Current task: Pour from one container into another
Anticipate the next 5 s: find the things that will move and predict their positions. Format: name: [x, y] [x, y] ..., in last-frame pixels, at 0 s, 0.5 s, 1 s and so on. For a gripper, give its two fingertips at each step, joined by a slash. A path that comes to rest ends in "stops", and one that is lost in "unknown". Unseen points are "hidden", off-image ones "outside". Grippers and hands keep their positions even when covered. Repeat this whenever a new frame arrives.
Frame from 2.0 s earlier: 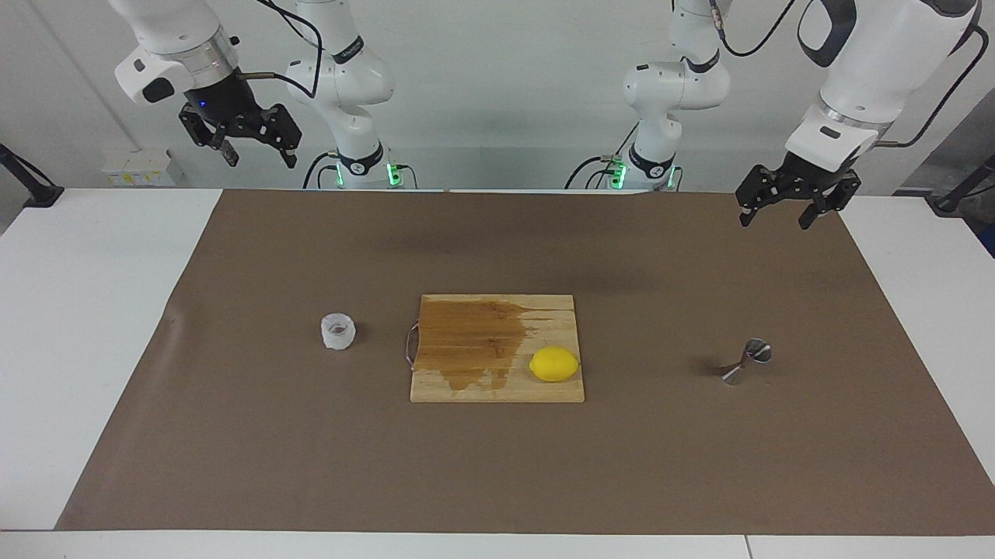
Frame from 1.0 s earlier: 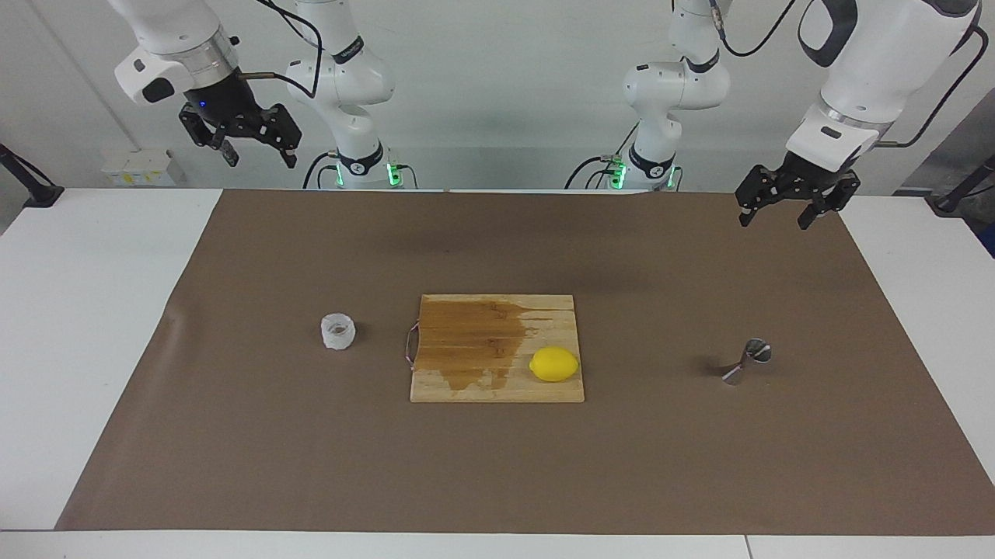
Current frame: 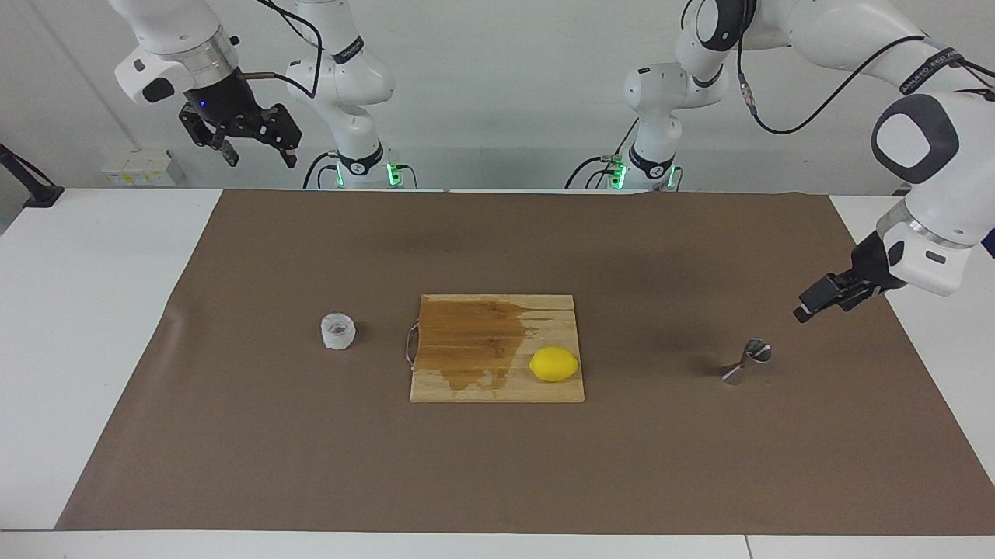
metal jigger: [746, 362] [746, 362] [746, 362] [746, 362] [746, 362] [746, 362] [746, 362] [748, 362] [751, 363] [723, 356] [646, 348]
robot's left gripper: [804, 317]/[844, 306] [820, 351]/[831, 323] [839, 383]/[824, 343] [832, 391]/[802, 351] [786, 383]/[754, 347] [762, 381]/[729, 346] [763, 385]/[727, 350] [753, 384]/[735, 367] [755, 380]/[744, 371] [725, 375]/[715, 367] [645, 372]/[635, 363]

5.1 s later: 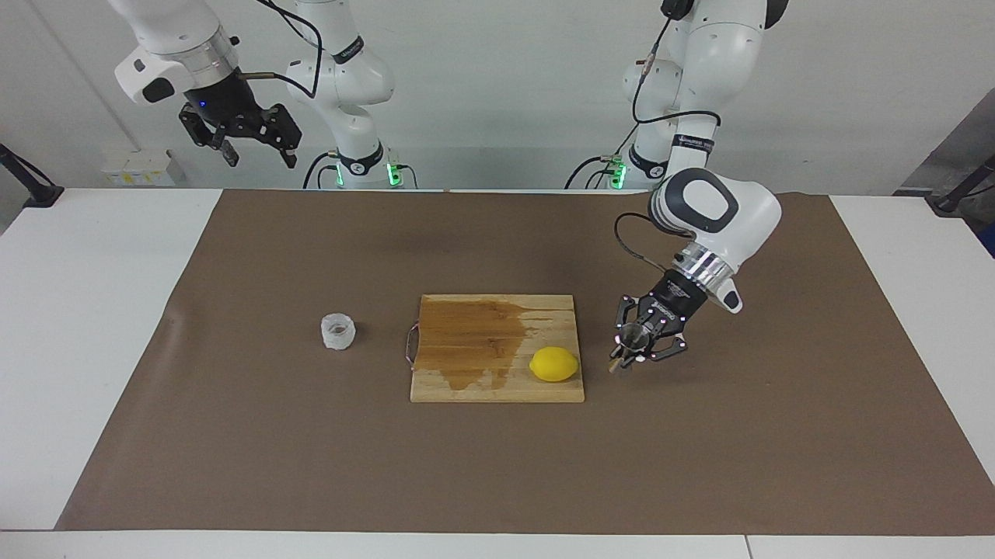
metal jigger: [627, 346] [571, 331] [529, 318] [511, 323] [502, 330] [496, 330] stops
robot's left gripper: [626, 368]/[616, 359] [558, 346]/[549, 337] [524, 334]/[516, 326] [504, 340]/[496, 332] [497, 348]/[490, 340] [493, 349]/[486, 341] [486, 347]/[480, 338] stops

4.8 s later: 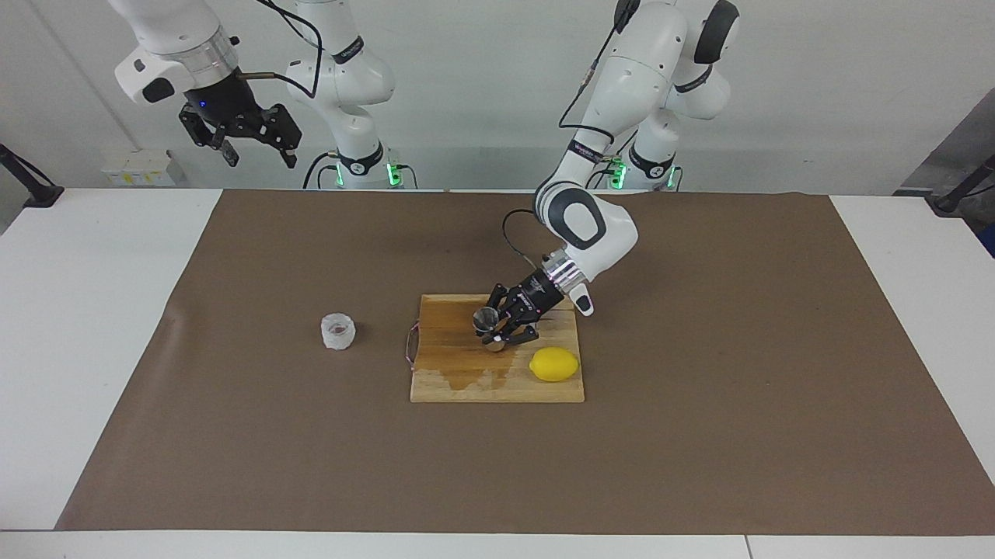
robot's left gripper: [483, 346]/[478, 338] [480, 343]/[477, 337] [483, 346]/[476, 335] [502, 357]/[479, 324] [521, 350]/[494, 319] [517, 343]/[501, 315] [540, 347]/[537, 325] [559, 345]/[583, 331] [650, 324]/[691, 317] [722, 262]/[772, 259] [768, 231]/[822, 231]
robot's right gripper: [237, 161]/[291, 163] [237, 161]/[291, 163] [237, 161]/[291, 163] [237, 161]/[291, 163] [237, 161]/[291, 163] [236, 160]/[290, 162] [234, 160]/[290, 154] [241, 205]/[287, 175] [270, 256]/[297, 218] [296, 320]/[308, 282] [323, 341]/[330, 304]

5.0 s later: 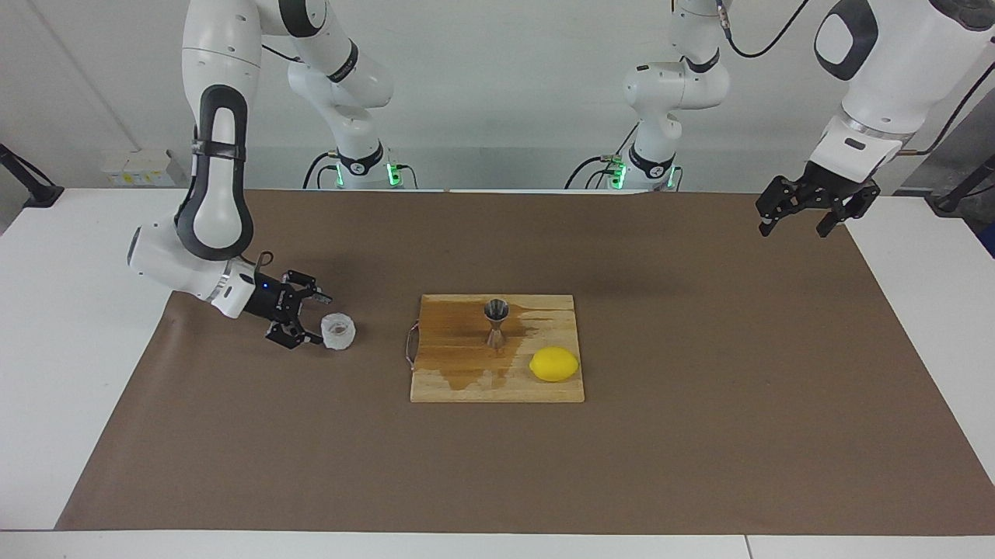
small white cup: [337, 331] [338, 330] [353, 325] [400, 313] [440, 302] [465, 298] stops
robot's right gripper: [322, 340]/[330, 303] [339, 347]/[345, 311] [352, 343]/[355, 323] [403, 335]/[405, 314] [445, 319]/[450, 296] [466, 319]/[472, 298] [471, 318]/[476, 299] [469, 319]/[471, 301] [473, 318]/[472, 301] [473, 318]/[472, 301] [477, 315]/[479, 297]

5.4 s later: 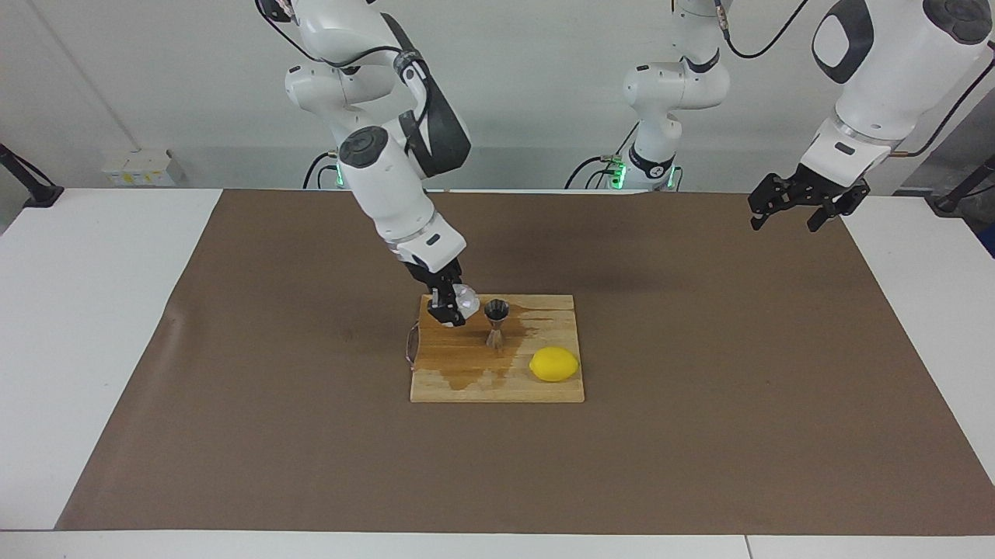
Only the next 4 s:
small white cup: [460, 303] [411, 317] [368, 324] [347, 332] stops
robot's right gripper: [461, 324]/[463, 303] [414, 339]/[418, 318] [358, 345]/[365, 325] [354, 349]/[360, 330] [332, 346]/[347, 310] [328, 329]/[349, 291] [327, 321]/[364, 290] [307, 275]/[356, 262] [264, 186]/[320, 187]

